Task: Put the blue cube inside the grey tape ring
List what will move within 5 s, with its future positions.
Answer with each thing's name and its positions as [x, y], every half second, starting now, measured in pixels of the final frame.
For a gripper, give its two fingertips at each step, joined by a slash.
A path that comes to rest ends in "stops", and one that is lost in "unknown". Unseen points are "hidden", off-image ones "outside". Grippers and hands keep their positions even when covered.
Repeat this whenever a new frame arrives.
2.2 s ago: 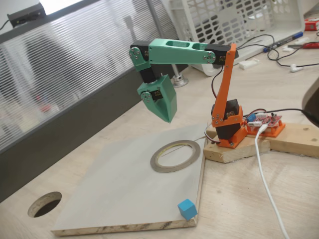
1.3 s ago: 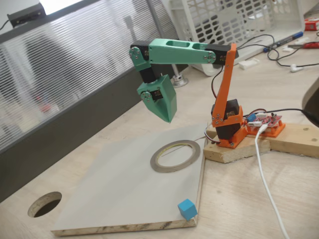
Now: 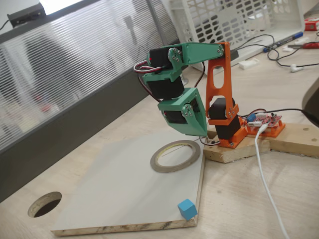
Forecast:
gripper: [211, 145]/[211, 145] [213, 149]/[213, 149] [196, 192]/[196, 191] [198, 199]/[198, 199] [205, 201]/[205, 201] [205, 201]/[205, 201] [202, 202]/[188, 197] [202, 176]/[151, 162] [205, 180]/[152, 165] [213, 194]/[159, 175] [213, 197]/[166, 180]

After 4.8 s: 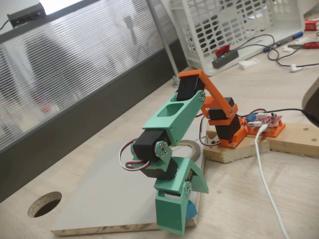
blue cube: [187, 209] [187, 210] [187, 209] [187, 202] [175, 174] [170, 169] [152, 151] [136, 135] [156, 145] [170, 151] [169, 151]
gripper: [213, 194]/[159, 176] [212, 219]/[182, 206] [213, 221]/[196, 214] [212, 220]/[202, 216] [194, 195]/[184, 193] [182, 193]/[174, 190] [132, 154]/[135, 150] [146, 147]/[150, 142] [176, 158]/[179, 153] [175, 167]/[178, 162] [177, 167]/[180, 162]

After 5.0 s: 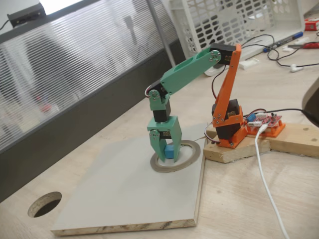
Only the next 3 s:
gripper: [176, 167]/[179, 162] [175, 167]/[178, 162] [177, 149]/[191, 124] [176, 133]/[191, 104] [171, 129]/[182, 113] [169, 125]/[170, 125] [170, 125]/[170, 125]

